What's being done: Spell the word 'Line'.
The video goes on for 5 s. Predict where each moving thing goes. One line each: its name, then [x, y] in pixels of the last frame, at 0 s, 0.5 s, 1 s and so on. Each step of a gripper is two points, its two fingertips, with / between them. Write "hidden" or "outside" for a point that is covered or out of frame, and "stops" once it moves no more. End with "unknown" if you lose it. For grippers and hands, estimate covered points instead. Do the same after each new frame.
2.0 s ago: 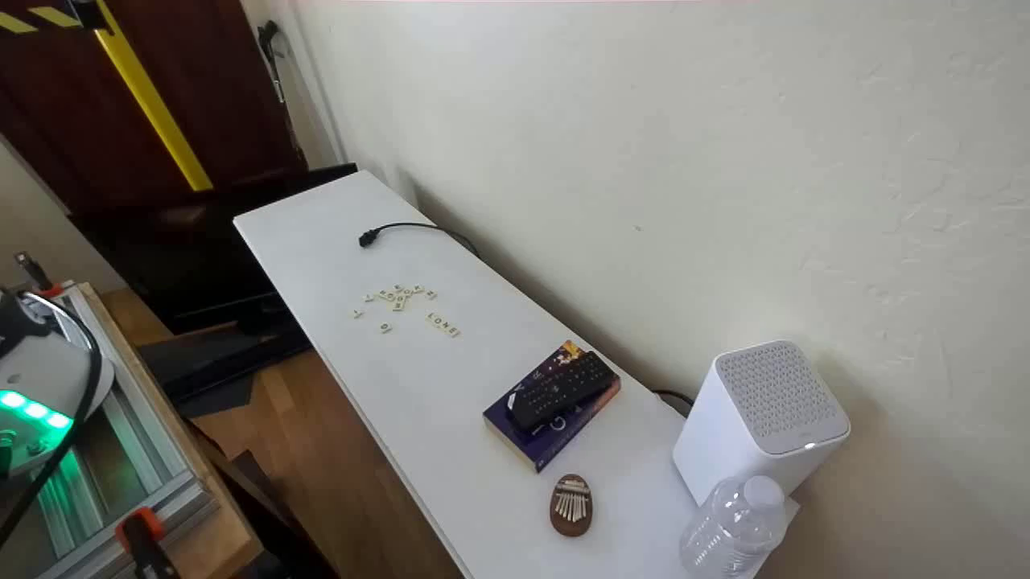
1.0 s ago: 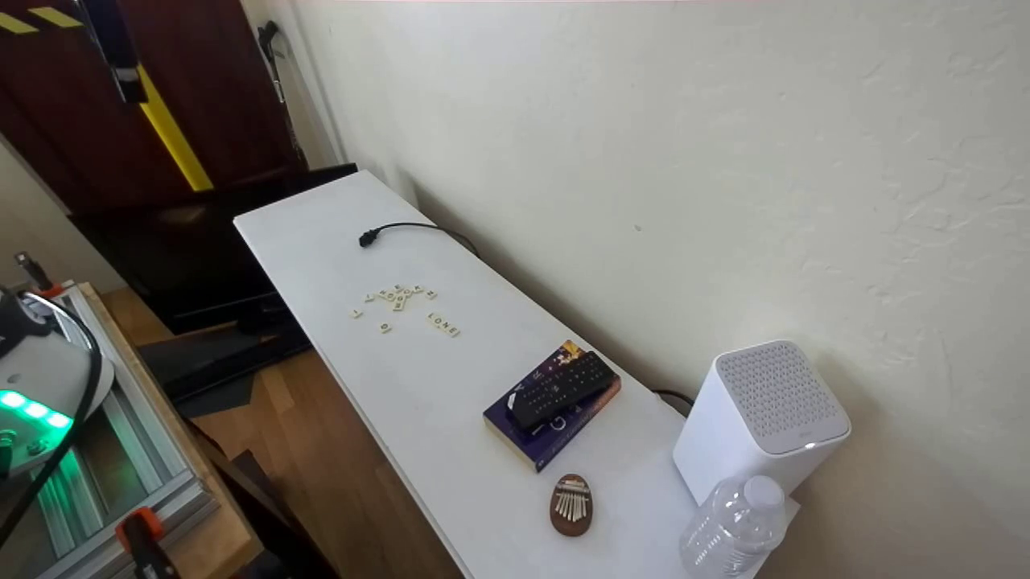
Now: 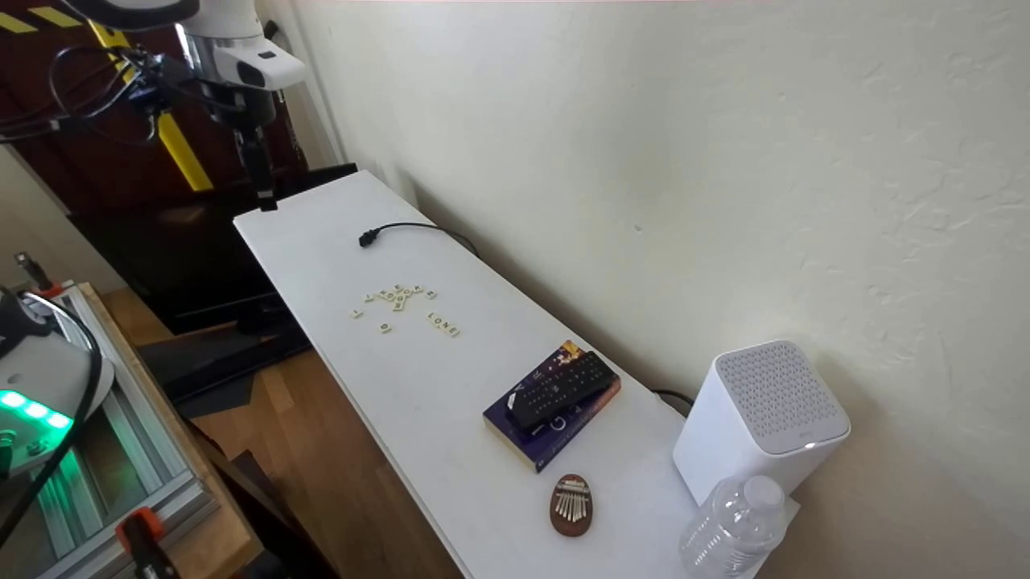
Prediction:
cream letter tile I: [357, 314] [357, 314] [357, 314] [357, 314] [357, 314] [357, 314] [357, 314] [357, 314] [367, 312] [380, 315] [386, 318]
gripper: [271, 208]/[265, 181] [274, 218]/[268, 191] [299, 226]/[294, 199] [317, 257]/[312, 232] [326, 285]/[320, 266] [335, 294]/[332, 287] [349, 304]/[349, 304] [355, 307]/[355, 307] [365, 306]/[365, 306] [380, 309]/[380, 309] [392, 315]/[392, 314]

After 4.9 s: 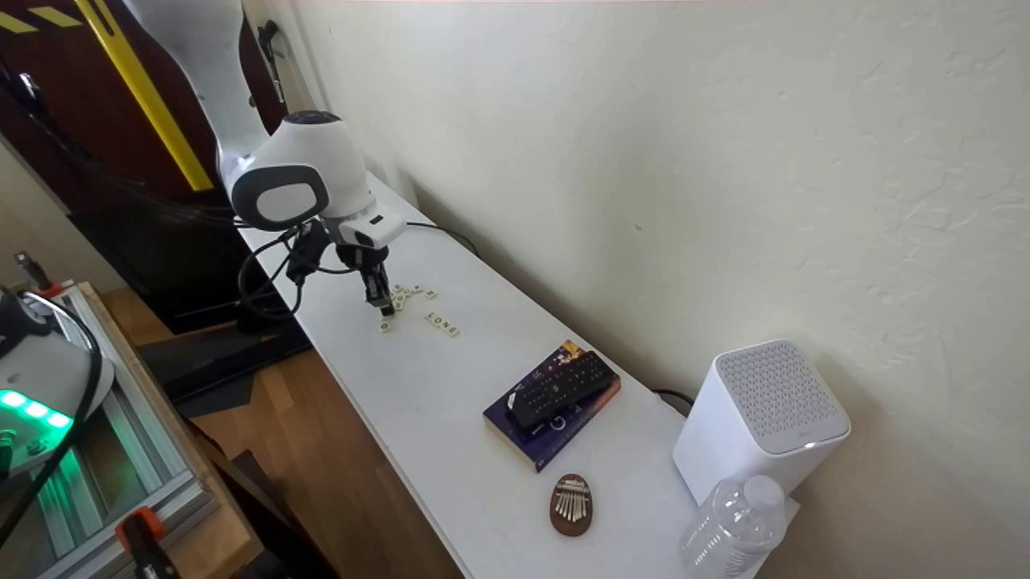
cream letter tile I: [386, 318] [386, 318] [385, 318] [383, 317] [383, 317] [383, 317] [385, 318] [397, 325] [410, 331] stops
gripper: [389, 313]/[389, 313] [399, 319]/[399, 319] [395, 314]/[395, 314] [380, 309]/[380, 309] [378, 310]/[378, 310] [380, 312]/[380, 311] [384, 315]/[384, 315] [396, 322]/[396, 321] [407, 330]/[407, 330] [409, 327]/[409, 326] [408, 304]/[408, 304]

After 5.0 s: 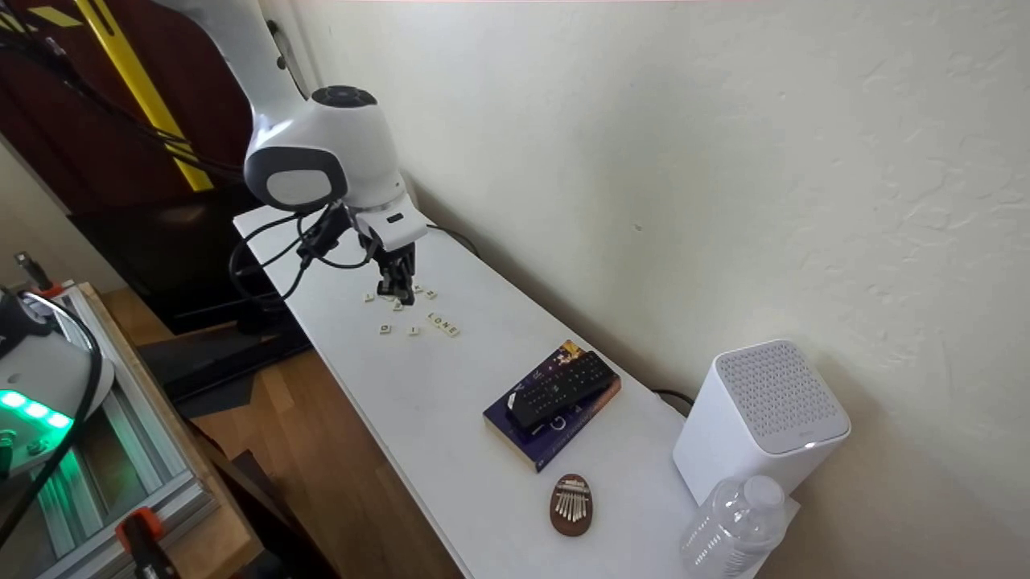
gripper: [408, 304]/[408, 304] [411, 299]/[411, 299] [417, 305]/[417, 304] [417, 305]/[417, 305] [426, 310]/[426, 310] [431, 317]/[430, 317] [432, 324]/[432, 323] stops

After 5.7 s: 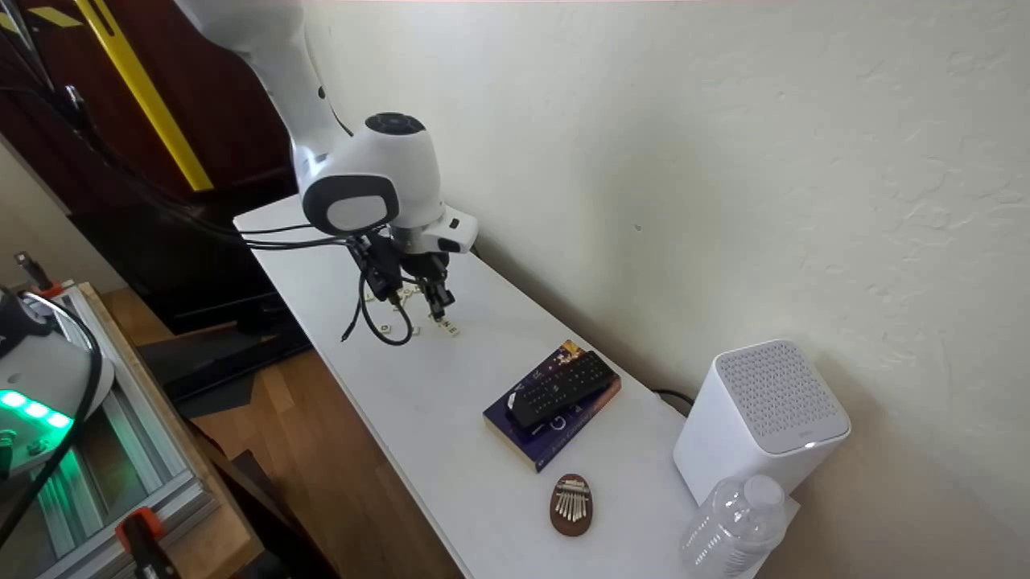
cream letter tile O: [438, 320] [438, 320] [441, 318] [445, 315] [449, 311] [449, 306] [448, 299] stops
gripper: [439, 317]/[438, 317] [436, 320]/[435, 319] [436, 320]/[435, 320] [439, 317]/[439, 317] [447, 311]/[447, 311] [450, 301]/[450, 301] [446, 296]/[446, 296] [443, 295]/[443, 294] [439, 287]/[439, 286] [428, 292]/[428, 291] [413, 308]/[413, 307]

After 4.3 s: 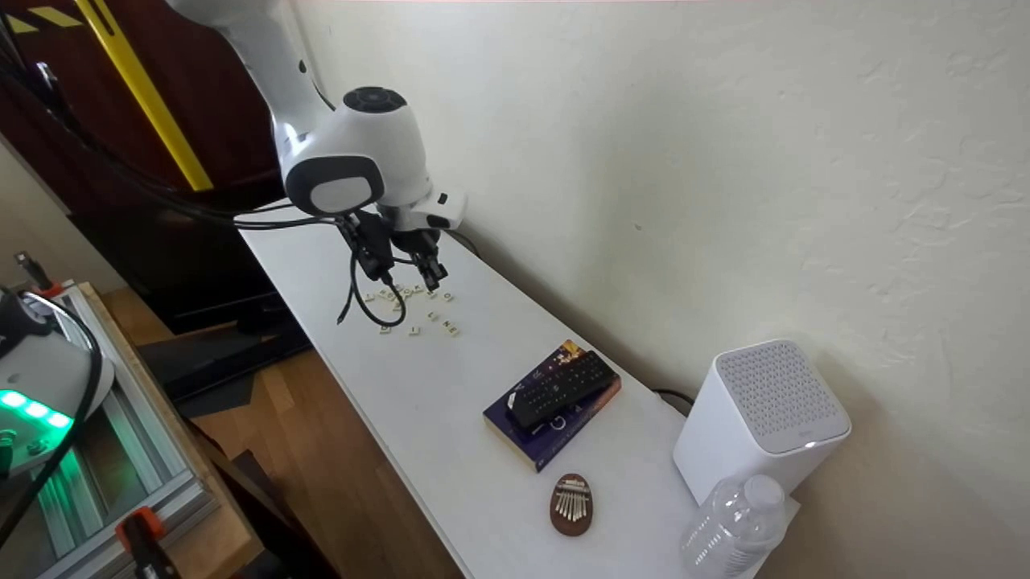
gripper: [433, 289]/[433, 289] [416, 302]/[416, 301] [413, 315]/[413, 314] [409, 325]/[409, 325] [409, 331]/[409, 331] [415, 333]/[414, 333] [423, 333]/[423, 333] stops

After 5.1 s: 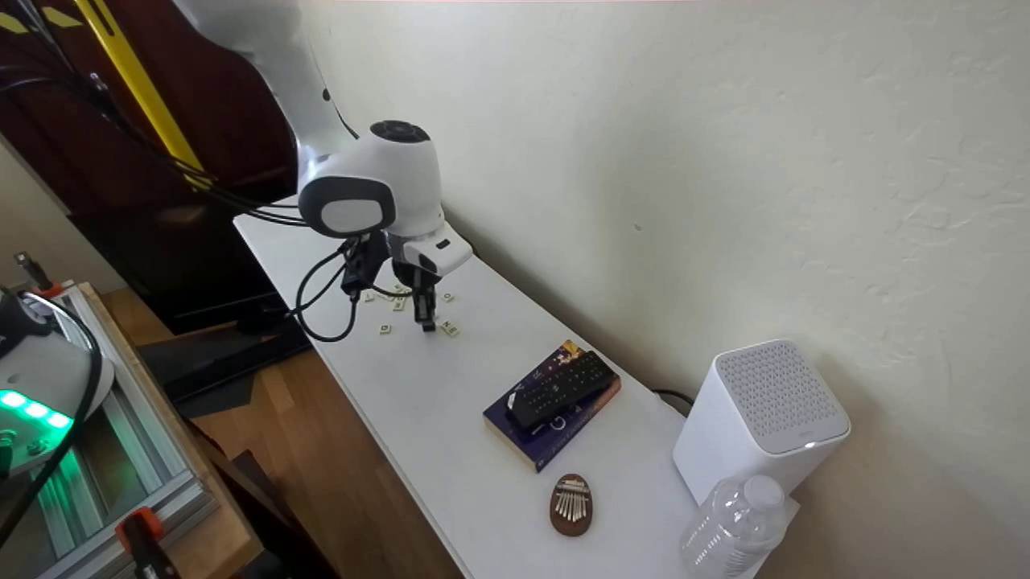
gripper: [429, 331]/[429, 330] [432, 327]/[432, 327] [434, 326]/[434, 325] [435, 324]/[435, 324] [437, 324]/[437, 323] [438, 323]/[438, 323] [440, 318]/[441, 318] [437, 306]/[437, 306] [431, 303]/[431, 302] [429, 308]/[429, 308] [429, 316]/[429, 316]

